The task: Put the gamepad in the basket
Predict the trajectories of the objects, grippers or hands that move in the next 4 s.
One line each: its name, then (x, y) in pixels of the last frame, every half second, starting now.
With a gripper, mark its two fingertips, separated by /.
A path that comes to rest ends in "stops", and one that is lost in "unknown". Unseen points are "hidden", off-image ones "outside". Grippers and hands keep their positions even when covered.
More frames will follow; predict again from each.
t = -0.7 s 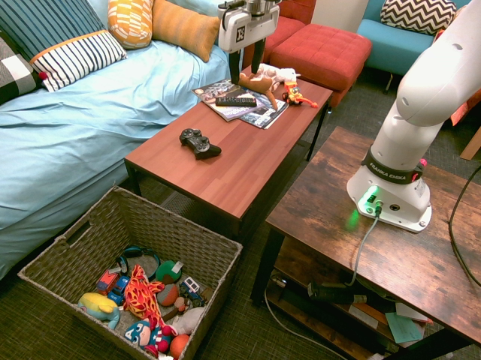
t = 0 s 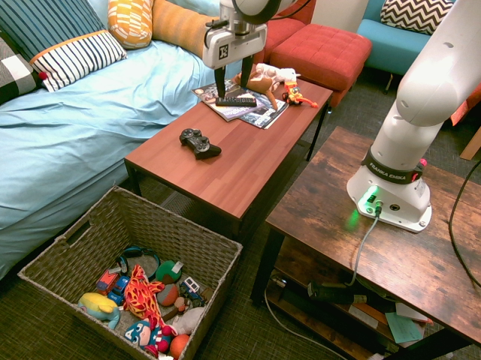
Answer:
black gamepad: (199, 144) (199, 144) (199, 144) (199, 144) (197, 141) (194, 138) (188, 147) (173, 191) (158, 234)
robot gripper: (222, 98)/(243, 88) (198, 119)/(221, 108) (187, 135)/(211, 124) (187, 147)/(211, 137) (186, 148)/(208, 138) (184, 144)/(202, 135) (178, 153)/(194, 143) (160, 197)/(177, 186) (142, 242)/(159, 229)

